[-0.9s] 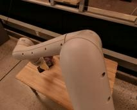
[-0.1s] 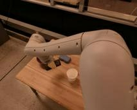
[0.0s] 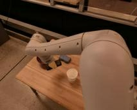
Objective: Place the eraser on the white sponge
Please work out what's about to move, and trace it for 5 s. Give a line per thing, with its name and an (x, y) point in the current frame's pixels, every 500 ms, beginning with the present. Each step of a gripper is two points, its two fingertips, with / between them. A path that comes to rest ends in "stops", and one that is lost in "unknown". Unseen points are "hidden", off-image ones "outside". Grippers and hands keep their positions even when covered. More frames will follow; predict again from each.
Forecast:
robot's right gripper: (53, 65)/(53, 64) (56, 61)/(55, 61) (57, 58)/(57, 57) (59, 56)/(59, 55) (61, 54)/(61, 53) (63, 52)/(63, 51) (63, 52)/(63, 51) (63, 53)/(62, 52) (64, 54)/(64, 54) stops

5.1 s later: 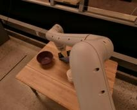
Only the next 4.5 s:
robot's right gripper: (64, 54)/(64, 54) (65, 54)/(65, 54) (65, 55)/(65, 54) (65, 56)/(65, 55) (65, 56)/(64, 55) (64, 56)/(64, 55) (66, 59)/(63, 53) (66, 60)/(62, 51) (66, 59)/(62, 50) (66, 58)/(61, 47)

